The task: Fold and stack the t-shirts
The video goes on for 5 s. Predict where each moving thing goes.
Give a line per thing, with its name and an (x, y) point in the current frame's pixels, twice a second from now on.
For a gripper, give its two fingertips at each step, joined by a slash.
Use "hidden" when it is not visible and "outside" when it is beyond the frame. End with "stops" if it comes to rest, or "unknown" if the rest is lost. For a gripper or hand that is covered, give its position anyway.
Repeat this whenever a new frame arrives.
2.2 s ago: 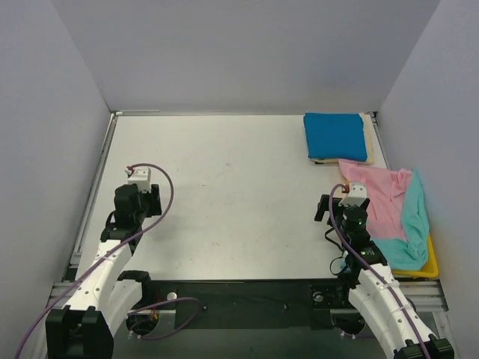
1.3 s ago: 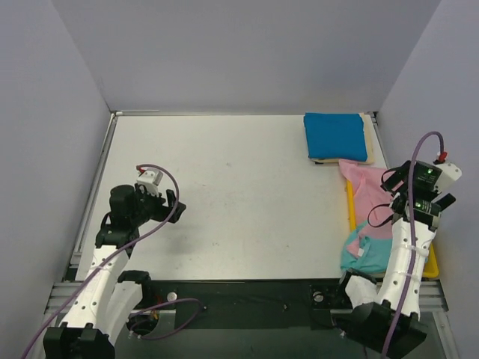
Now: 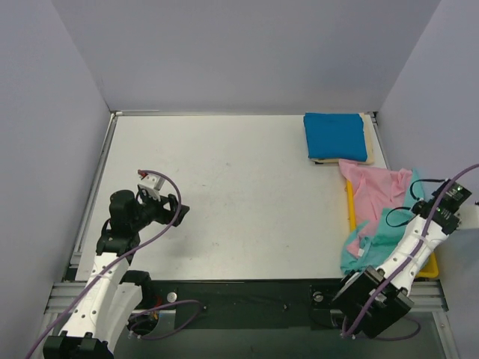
teal t-shirt: (390, 233) (365, 217) (337, 207) (337, 207) (327, 205) (270, 195) (224, 193) (208, 203) (196, 209) stops
pink t-shirt: (376, 203) hidden hidden hidden hidden (346, 203) (337, 200) (337, 200) (340, 200) (352, 204) (365, 208)
yellow plastic tray: (391, 224) (391, 224) (391, 224) (391, 224) (387, 224) (364, 224) (354, 223) (354, 223) (356, 223) (371, 222) (386, 222)
robot's left gripper: (170, 198)/(188, 206) (169, 198)/(188, 206) (167, 197)/(186, 205) (168, 197)/(187, 205) (168, 197)/(187, 205) (168, 197)/(187, 204) (160, 195)/(181, 201) (154, 193)/(176, 199) (154, 194)/(176, 200) (154, 190)/(173, 207) (136, 233)/(147, 252)
robot's right gripper: (424, 217)/(424, 220) (347, 56)/(351, 56) (308, 81)/(327, 79) (277, 220)/(303, 209) (278, 245)/(290, 240) (229, 193)/(231, 192) (245, 115)/(246, 113) (270, 162)/(285, 163) (317, 221)/(319, 221) (307, 179)/(324, 181) (208, 205)/(225, 196)

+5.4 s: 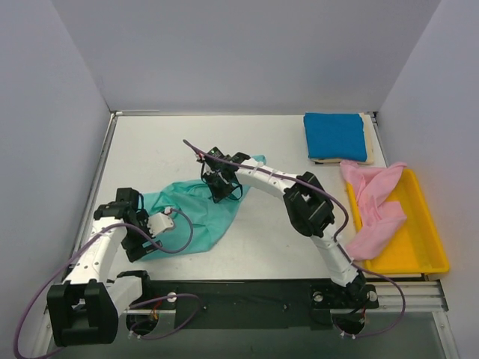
teal t-shirt: (196, 209) (218, 203) (248, 214) (248, 216) (247, 219) (248, 213) (254, 204) (254, 153) (242, 157) (239, 207) (239, 207)
robot's left gripper: (131, 238)/(139, 258) (168, 233)/(169, 255) (187, 241)/(185, 263) (186, 242)/(186, 254) (180, 245)/(180, 257) (175, 245)/(177, 259) (178, 246)/(178, 246) (156, 91)/(156, 91) (162, 190)/(162, 190) (166, 234)/(166, 234) (166, 233)/(166, 233)
robot's right gripper: (214, 202)/(216, 201) (270, 189)/(272, 188) (294, 213)/(296, 213) (297, 216)/(299, 216) (299, 219)/(301, 219) (300, 220)/(302, 220) (299, 214)/(301, 214) (295, 80)/(297, 80) (282, 215)/(286, 214) (301, 222)/(319, 226) (289, 218)/(306, 215)

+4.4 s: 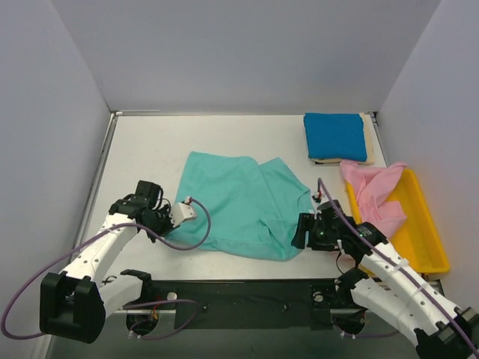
teal t-shirt: (239, 207) (239, 207) (239, 207) (241, 204) (260, 157) (237, 173) (234, 113) (229, 87) (231, 152) (234, 191) (235, 192)
robot's left gripper: (166, 234)/(166, 234) (166, 233)/(166, 233) (166, 232)/(166, 232) (164, 223)/(164, 223) (133, 149)/(133, 149) (107, 113)/(107, 113) (129, 60)/(129, 60) (120, 76)/(120, 76) (148, 206)/(148, 206) (149, 223)/(149, 223) (153, 226)/(153, 226)
robot's right gripper: (292, 244)/(310, 245) (294, 217)/(312, 216) (284, 226)/(293, 223) (297, 225)/(299, 224) (336, 146)/(339, 145) (331, 132)/(334, 130) (317, 51)/(319, 51) (310, 90)/(312, 90) (280, 214)/(282, 213) (299, 244)/(310, 239) (280, 202)/(288, 199)

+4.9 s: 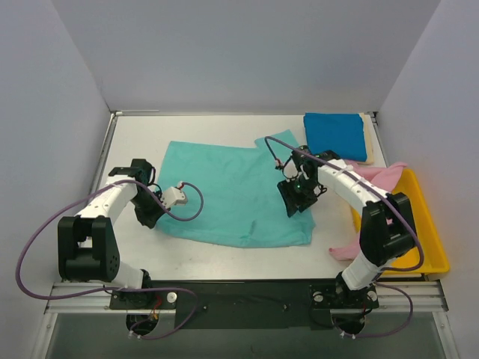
teal t-shirt: (235, 192) (236, 190) (237, 188) (238, 186) (238, 184) (238, 183) (238, 183) (238, 183) (238, 185) (239, 201) (239, 207)
robot's left gripper: (153, 227)/(153, 227) (153, 226)/(153, 226) (153, 225)/(153, 225) (154, 196)/(154, 196) (156, 189)/(156, 189) (157, 189)/(157, 189) (149, 166)/(156, 175) (160, 201)/(162, 219) (162, 208)/(162, 208) (157, 237)/(157, 237) (153, 206)/(157, 217)
robot's right gripper: (289, 216)/(299, 212) (273, 208)/(280, 205) (279, 208)/(280, 208) (304, 185)/(306, 185) (302, 178)/(304, 177) (300, 180)/(302, 179) (308, 169)/(319, 170) (307, 223)/(320, 227) (309, 228)/(311, 229) (314, 239)/(317, 240) (305, 205)/(329, 212)

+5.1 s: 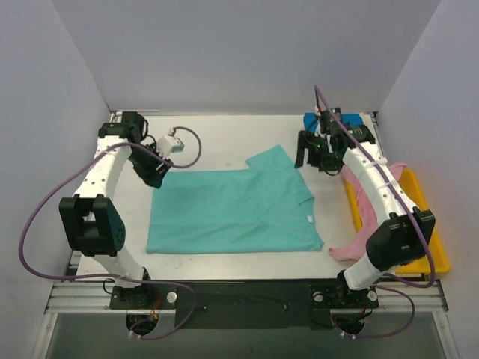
teal t-shirt: (239, 207) (239, 207) (239, 207) (239, 207) (239, 208) (235, 216) (233, 221) (230, 223) stops
robot's left gripper: (153, 178)/(160, 188) (150, 173)/(160, 176) (152, 173)/(161, 176) (157, 170)/(163, 175) (163, 174)/(163, 174) (156, 183)/(156, 183) (152, 206)/(152, 206) (153, 178)/(153, 178) (153, 202)/(153, 202) (150, 212)/(150, 212) (150, 197)/(152, 204)
robot's right gripper: (297, 167)/(319, 170) (271, 148)/(287, 147) (273, 150)/(281, 150) (277, 150)/(278, 150) (277, 149)/(279, 149) (288, 177)/(290, 177) (292, 211)/(294, 211) (297, 207)/(299, 207) (296, 228)/(298, 229) (296, 231)/(299, 231) (288, 216)/(291, 216)

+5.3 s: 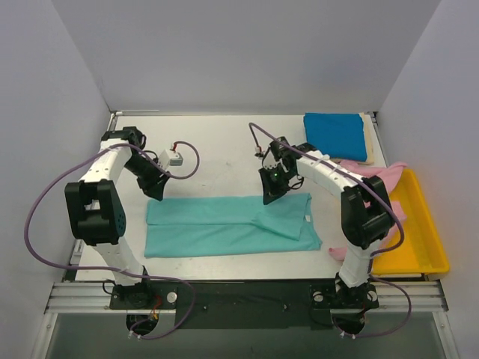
teal t-shirt: (232, 225) (232, 225) (232, 225) (232, 225) (232, 225) (232, 225) (232, 225) (232, 224) (227, 213) (221, 197) (221, 197)
robot's left gripper: (159, 192)/(162, 199) (160, 196)/(164, 202) (175, 194)/(177, 203) (171, 208)/(176, 216) (167, 207)/(172, 215) (164, 205)/(170, 213) (160, 204)/(166, 212) (166, 206)/(166, 206) (157, 210)/(159, 212) (154, 206)/(157, 208) (172, 227)/(173, 229)
robot's right gripper: (264, 203)/(266, 203) (257, 224)/(259, 224) (261, 216)/(262, 215) (264, 222)/(266, 221) (260, 236)/(262, 235) (254, 231)/(255, 230) (254, 232)/(256, 231) (305, 241)/(307, 241) (297, 197)/(299, 197) (287, 158)/(289, 158) (275, 154)/(277, 155)

